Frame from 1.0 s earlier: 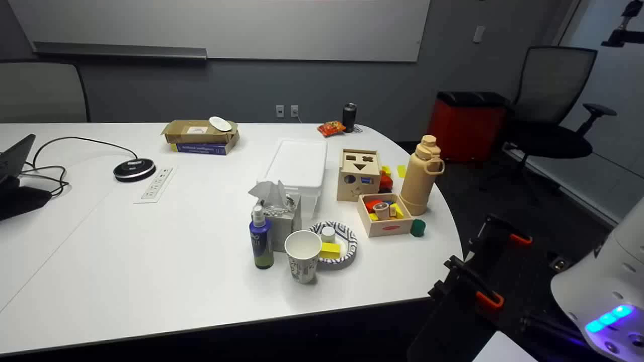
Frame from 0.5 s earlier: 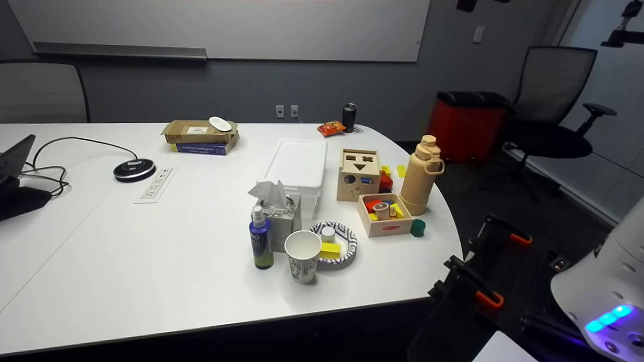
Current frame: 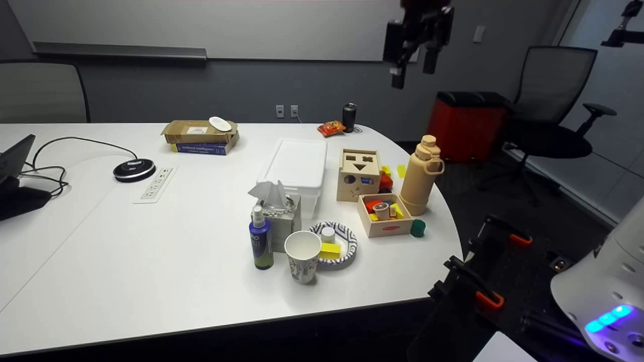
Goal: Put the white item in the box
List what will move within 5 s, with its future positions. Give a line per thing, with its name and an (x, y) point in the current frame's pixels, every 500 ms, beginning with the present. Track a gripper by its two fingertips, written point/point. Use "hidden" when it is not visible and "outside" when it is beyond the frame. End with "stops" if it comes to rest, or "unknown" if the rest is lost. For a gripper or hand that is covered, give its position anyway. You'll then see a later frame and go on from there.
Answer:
small white bottle: (328, 236) (328, 236) (328, 236) (328, 236) (328, 236) (328, 236) (328, 236) (328, 236) (329, 236) (328, 234) (329, 220)
gripper: (422, 77)/(395, 90) (384, 145)/(363, 160) (361, 184)/(343, 200) (352, 209)/(336, 227) (344, 216)/(328, 234) (332, 220)/(316, 238) (341, 217)/(325, 237) (339, 221)/(322, 241) (336, 230)/(326, 242) (335, 231)/(328, 239) (329, 213)/(321, 221)

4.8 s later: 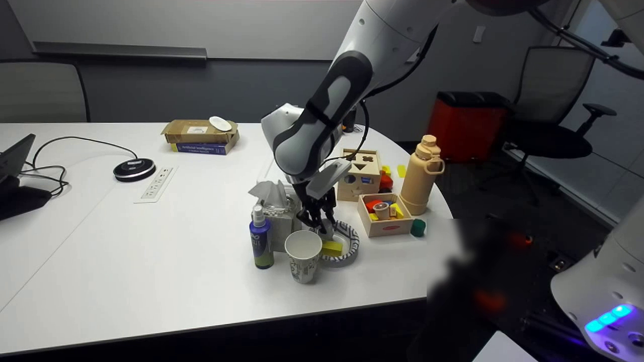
small white bottle: (326, 230) (333, 206) (372, 206) (390, 208) (392, 209) (383, 210) (378, 210) (382, 209) stops
gripper: (331, 223)/(324, 232) (338, 200)/(330, 207) (381, 197)/(372, 205) (403, 206)/(393, 214) (400, 206)/(391, 214) (386, 205)/(377, 212) (384, 207)/(375, 213) (389, 206)/(379, 213) (393, 204)/(376, 215) (386, 192)/(363, 207) (392, 149)/(365, 163)

